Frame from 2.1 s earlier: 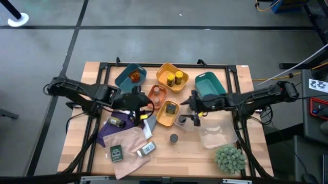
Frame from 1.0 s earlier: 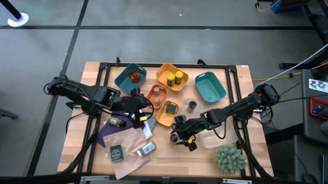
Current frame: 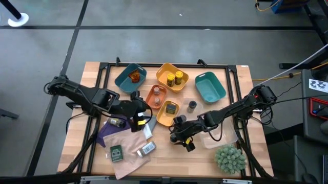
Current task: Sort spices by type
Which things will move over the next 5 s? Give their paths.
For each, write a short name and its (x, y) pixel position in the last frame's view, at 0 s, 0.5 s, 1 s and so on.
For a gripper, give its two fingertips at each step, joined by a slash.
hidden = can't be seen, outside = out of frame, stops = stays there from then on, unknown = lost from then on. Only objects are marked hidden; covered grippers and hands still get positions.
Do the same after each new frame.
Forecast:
robot's right gripper: (174, 144)/(170, 135) (174, 143)/(171, 133) (174, 145)/(170, 135) (173, 144)/(170, 137) (178, 142)/(175, 134) (181, 129)/(178, 121) (191, 122)/(189, 113) (194, 120)/(193, 112) (193, 120)/(192, 112) (191, 117)/(191, 109) (192, 112)/(193, 105)

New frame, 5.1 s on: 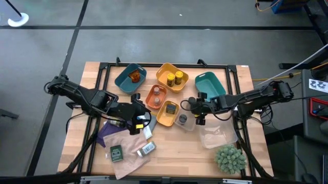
robot's left gripper: (151, 112)/(151, 119) (151, 112)/(151, 119) (151, 112)/(151, 119) (151, 112)/(151, 119) (141, 110)/(142, 117) (130, 107)/(132, 114) (132, 107)/(132, 113) (131, 110)/(130, 116) (134, 113)/(132, 118) (135, 114)/(133, 119) (135, 113)/(135, 120)
robot's right gripper: (192, 113)/(193, 106) (193, 112)/(194, 104) (195, 111)/(196, 103) (195, 110)/(196, 101) (194, 108)/(194, 100) (191, 106)/(191, 97) (191, 110)/(191, 101) stops

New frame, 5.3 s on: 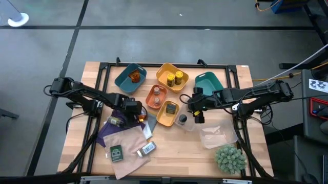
black-lidded jar of red-orange spice: (138, 120) (145, 118) (151, 117) (157, 114) (162, 111) (166, 107) (168, 105) stops
robot's left gripper: (135, 114)/(135, 120) (145, 115)/(145, 121) (152, 115)/(153, 121) (155, 117)/(155, 122) (157, 117)/(159, 121) (162, 113)/(164, 116) (163, 113)/(166, 115) (163, 113)/(166, 116) (163, 112)/(166, 113) (163, 111)/(165, 112) (161, 110)/(163, 111)
robot's right gripper: (188, 111)/(188, 102) (182, 111)/(182, 101) (172, 118)/(170, 109) (167, 121)/(163, 113) (167, 121)/(164, 115) (168, 113)/(166, 108) (166, 110)/(165, 105) (166, 109)/(165, 106) (167, 108)/(166, 105) stops

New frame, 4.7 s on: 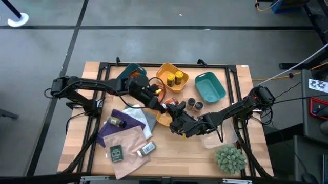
black-lidded jar of red-orange spice: (170, 103) (171, 103) (175, 101) (188, 104) (200, 111) (202, 110) (199, 111) (194, 114) (180, 116) (190, 111) (195, 109)
robot's left gripper: (162, 111)/(164, 112) (159, 112)/(161, 113) (156, 112)/(158, 114) (156, 110)/(157, 112) (157, 109)/(158, 111) (157, 108)/(158, 111) (157, 108)/(158, 111) stops
robot's right gripper: (167, 107)/(167, 103) (168, 107)/(168, 103) (171, 104)/(172, 99) (186, 105)/(189, 99) (198, 114)/(202, 109) (198, 110)/(202, 107) (196, 111)/(199, 108) (191, 116)/(194, 112) (177, 118)/(178, 112) (193, 107)/(195, 102) (190, 110)/(192, 105)

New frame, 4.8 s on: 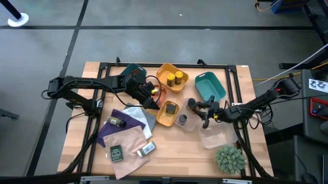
black-lidded jar of red-orange spice: (196, 108) (193, 109) (190, 110) (190, 110) (190, 110) (190, 111) (189, 111) (189, 111) stops
robot's left gripper: (158, 106)/(160, 109) (158, 107)/(159, 110) (159, 104)/(161, 108) (172, 101)/(175, 106) (178, 101)/(181, 105) (181, 101)/(183, 106) (181, 103)/(183, 108) (181, 103)/(183, 108) (181, 104)/(183, 108) (181, 105)/(183, 110) (176, 104)/(178, 109)
robot's right gripper: (192, 109)/(194, 105) (188, 110)/(190, 106) (187, 112)/(189, 107) (187, 112)/(189, 107) (187, 112)/(189, 108) (187, 113)/(189, 108) (185, 111)/(187, 107) (185, 111)/(187, 107) (185, 112)/(187, 107) (184, 113)/(188, 105) (185, 113)/(188, 105)

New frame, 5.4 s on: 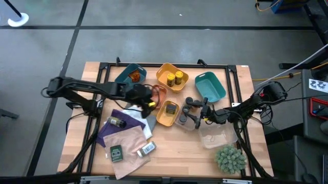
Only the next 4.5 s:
black-lidded jar of green herbs: (117, 122) (117, 122) (117, 122) hidden hidden hidden hidden hidden hidden (167, 109)
robot's left gripper: (155, 103)/(156, 108) (129, 112)/(130, 118) (122, 116)/(123, 124) (120, 119)/(119, 126) (123, 122)/(122, 129) (125, 123)/(125, 129) (142, 121)/(142, 127) (166, 110)/(166, 117) (176, 108)/(176, 115) (176, 109)/(176, 117)
robot's right gripper: (185, 112)/(188, 103) (185, 112)/(188, 103) (185, 112)/(188, 103) (185, 112)/(188, 103) (185, 112)/(188, 103) (184, 112)/(188, 103) (181, 112)/(184, 102) (183, 117)/(185, 106) (181, 122)/(182, 111) (175, 119)/(178, 108)

